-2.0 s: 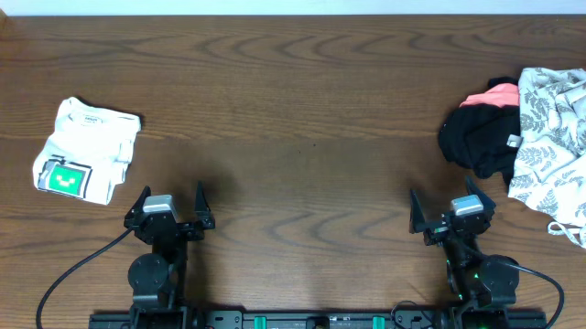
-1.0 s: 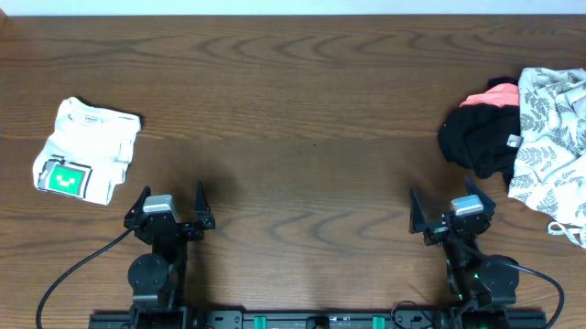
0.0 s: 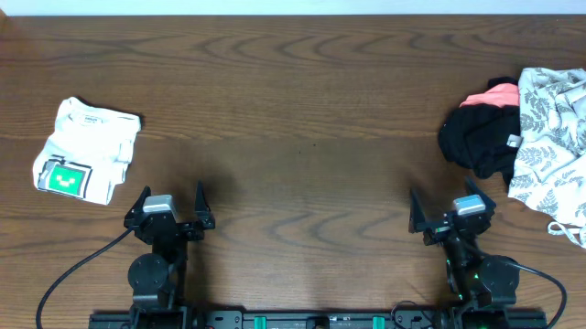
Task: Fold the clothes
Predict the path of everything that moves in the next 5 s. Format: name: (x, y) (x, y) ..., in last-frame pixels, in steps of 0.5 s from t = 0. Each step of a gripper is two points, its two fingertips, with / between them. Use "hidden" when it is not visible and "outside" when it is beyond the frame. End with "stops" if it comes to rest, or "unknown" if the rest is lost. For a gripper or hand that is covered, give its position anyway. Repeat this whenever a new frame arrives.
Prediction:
black t-shirt: (481, 135) (481, 135) (481, 135) (481, 135) (475, 131) (460, 119) (437, 105) (387, 93) (373, 125) (353, 154) (353, 154)
pink garment: (496, 97) (496, 97) (496, 97) (496, 97) (496, 97) hidden hidden (478, 118) stops
white leaf-print garment: (554, 144) (554, 144) (554, 144) (554, 144) (553, 144) (549, 144) (544, 144) (536, 144) stops
robot's left gripper: (151, 180)/(202, 178) (156, 183)/(204, 179) (145, 156)/(198, 150) (150, 149)/(202, 144) (150, 148)/(202, 142) (149, 146)/(202, 141) (150, 146)/(202, 141) (149, 144)/(201, 139) (172, 120)/(222, 121) (247, 110)/(293, 130) (296, 120)/(333, 158)
robot's right gripper: (413, 190)/(463, 178) (417, 184)/(465, 178) (420, 146)/(467, 146) (471, 124)/(514, 141) (484, 138)/(491, 142) (484, 65)/(484, 65) (441, 46)/(441, 46) (421, 41)/(423, 39) (407, 67)/(407, 66) (371, 114)/(371, 114) (369, 121)/(370, 121)

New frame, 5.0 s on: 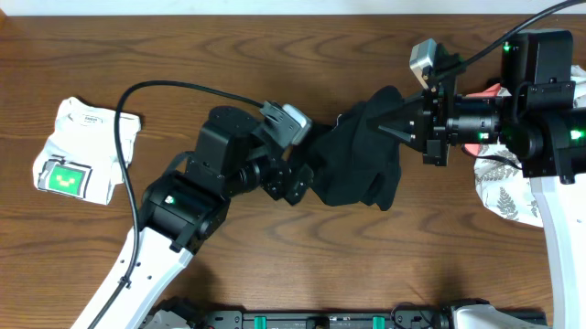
black t-shirt: (353, 154) (353, 154) (354, 154) (355, 154) (355, 154) (355, 154) (353, 146) (350, 170) stops
robot's left gripper: (296, 120)/(333, 158) (332, 125)/(354, 174) (352, 144)/(354, 152) (344, 133)/(355, 164) (349, 111)/(368, 161) (359, 133)/(359, 134) (316, 107)/(316, 108) (257, 90)/(258, 91) (239, 92)/(284, 121) (302, 124)/(332, 151) (326, 150)/(353, 176)
robot's right gripper: (369, 121)/(370, 121) (369, 122)/(370, 122) (372, 119)/(372, 119) (378, 115)/(378, 115) (377, 115)/(377, 115) (377, 115)/(377, 115) (382, 111)/(384, 109) (399, 91)/(400, 91) (408, 104)/(420, 99) (442, 118)/(461, 116) (476, 117)/(498, 120)

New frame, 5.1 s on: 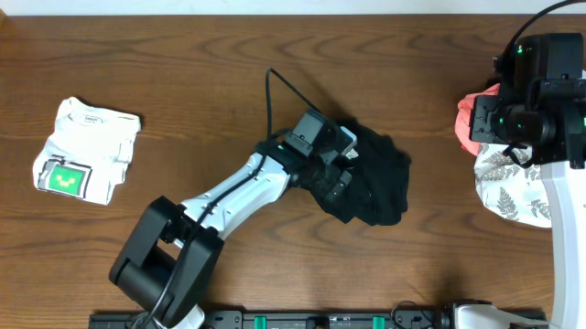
black t-shirt: (350, 170) (350, 170) (350, 170) (350, 170) (348, 155) (314, 120) (298, 113) (290, 105) (288, 106) (292, 109) (305, 110)
robot's left gripper: (331, 153)/(357, 179) (326, 143)/(355, 169) (336, 147)/(368, 173) (347, 166)/(349, 167) (346, 98)/(347, 99) (302, 39)/(303, 40) (292, 21)/(294, 22) outside outside (271, 1)/(272, 1) (227, 10)/(228, 11)
robot's right gripper: (476, 117)/(498, 120) (476, 117)/(498, 120) (474, 117)/(496, 120) (476, 118)/(492, 120) (477, 118)/(488, 119) (428, 137)/(437, 136) (349, 165)/(360, 159) (310, 170)/(324, 163) (306, 155)/(326, 146) (311, 150)/(311, 150) (425, 90)/(425, 90)

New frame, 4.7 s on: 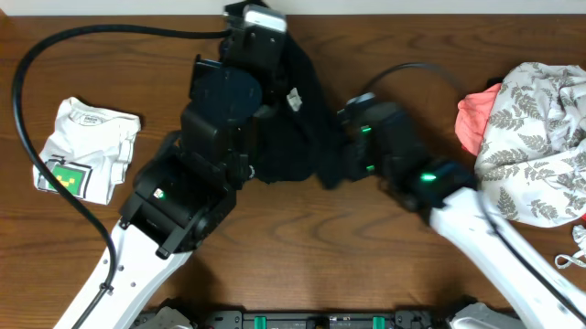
black t-shirt: (295, 111) (312, 110) (330, 108) (324, 140) (319, 147) (316, 155) stops
robot's left gripper: (251, 13)/(253, 13) (213, 12)/(215, 12) (191, 59)/(192, 59) (173, 100)/(175, 100) (244, 30)/(250, 31) (191, 28)/(249, 38) (179, 95)/(236, 100) (153, 98)/(209, 92) stops
robot's right gripper: (348, 142)/(348, 142) (447, 73)/(447, 73) (491, 74)/(491, 74) (520, 92)/(520, 92) (423, 33)/(430, 32) (431, 65)/(473, 60) (380, 157)/(408, 150) (343, 226)/(366, 217) (343, 242)/(365, 235) (348, 236)/(368, 233) (351, 241)/(361, 239)

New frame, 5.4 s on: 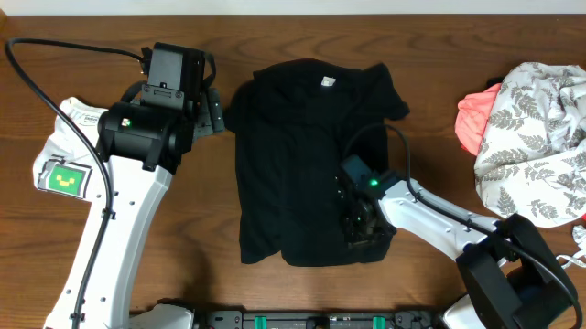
black t-shirt: (316, 157) (327, 150) (346, 145) (350, 146) (350, 146) (350, 146) (350, 146) (350, 143) (352, 135) stops
robot's left gripper: (156, 99)/(212, 92) (156, 98)/(212, 91) (156, 97)/(212, 91) (156, 97)/(212, 91) (156, 96)/(212, 89) (156, 94)/(212, 88) (156, 94)/(212, 88) (163, 94)/(218, 88) (185, 97)/(238, 93) (237, 105)/(281, 103) (265, 102)/(305, 101)
robot's right gripper: (358, 242)/(358, 242) (430, 161)/(430, 161) (497, 152)/(497, 152) (469, 141)/(489, 147) (341, 214)/(357, 205) (323, 251)/(338, 239) (330, 247)/(338, 242) (360, 228)/(360, 228) (427, 185)/(427, 185) (440, 184)/(440, 184) (435, 187)/(435, 187)

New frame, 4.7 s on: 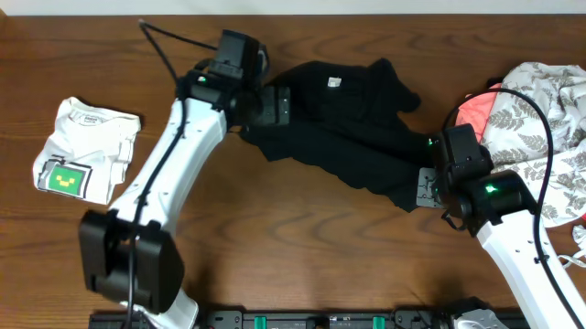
black t-shirt: (353, 132) (353, 132) (353, 132) (353, 132) (353, 132) (357, 133) (351, 129) (372, 152) (389, 171) stops
robot's left gripper: (256, 99)/(298, 99) (274, 110)/(311, 109) (280, 117)/(313, 116) (292, 127)/(317, 126) (302, 130)/(302, 130) (280, 97)/(281, 97) (241, 81)/(242, 81) (186, 60)/(187, 60) (192, 99)/(193, 99) (286, 116)/(311, 120) (369, 174)/(391, 187)
robot's right gripper: (437, 185)/(437, 185) (435, 187)/(435, 187) (435, 188)/(435, 188) (435, 190)/(435, 190) (435, 191)/(435, 191) (434, 188)/(434, 188) (436, 163)/(436, 163) (477, 100)/(477, 100) (496, 103)/(496, 103) (483, 99)/(483, 99) (491, 102)/(491, 102)

